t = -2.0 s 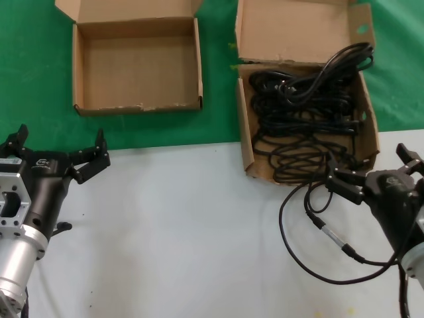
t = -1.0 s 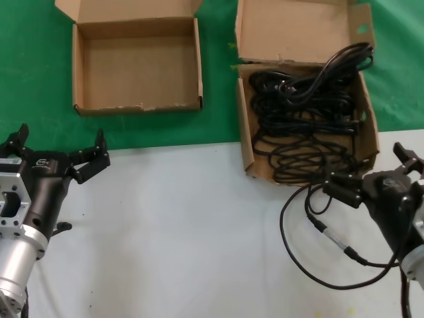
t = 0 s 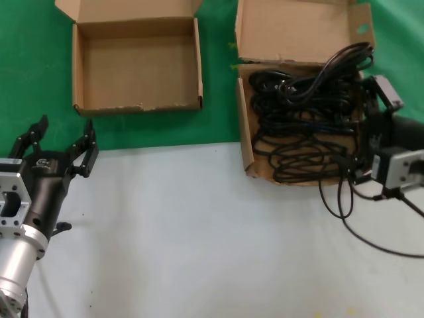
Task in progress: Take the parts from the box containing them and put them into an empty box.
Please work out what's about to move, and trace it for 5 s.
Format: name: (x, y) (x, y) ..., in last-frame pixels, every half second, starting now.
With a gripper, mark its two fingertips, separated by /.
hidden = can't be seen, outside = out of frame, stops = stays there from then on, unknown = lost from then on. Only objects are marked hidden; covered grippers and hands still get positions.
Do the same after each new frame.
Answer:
bundled black power cable: (325, 74) (325, 74) (325, 74) (325, 73) (323, 69) (268, 43) (200, 12) (150, 26) (138, 62) (136, 70) (136, 70)
robot's left gripper: (41, 119)/(91, 122) (57, 116)/(78, 117) (64, 116)/(71, 116) stops
robot's right gripper: (334, 157)/(343, 87) (332, 127)/(321, 61) (320, 108)/(309, 55) (311, 101)/(304, 66) (305, 87)/(302, 74) (285, 27)/(284, 18) (189, 9)/outside (135, 35)/(132, 26) (136, 45)/(133, 27) (150, 16)/outside (175, 29)/outside

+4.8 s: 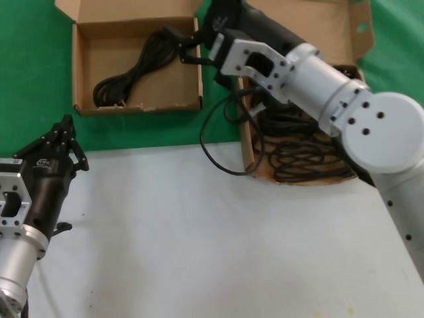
robot's left gripper: (65, 116)/(70, 116) (65, 116)/(71, 116) (60, 117)/(74, 117) (44, 121)/(85, 122) (31, 126)/(91, 128) (22, 131)/(95, 133) (19, 133)/(94, 135) stops
robot's right gripper: (168, 21)/outside (177, 36)/outside (189, 48)/outside (218, 69)/(274, 10) (249, 92)/(312, 48) (281, 116)/(348, 86) (314, 141)/(382, 125) (327, 151)/(396, 140) stops

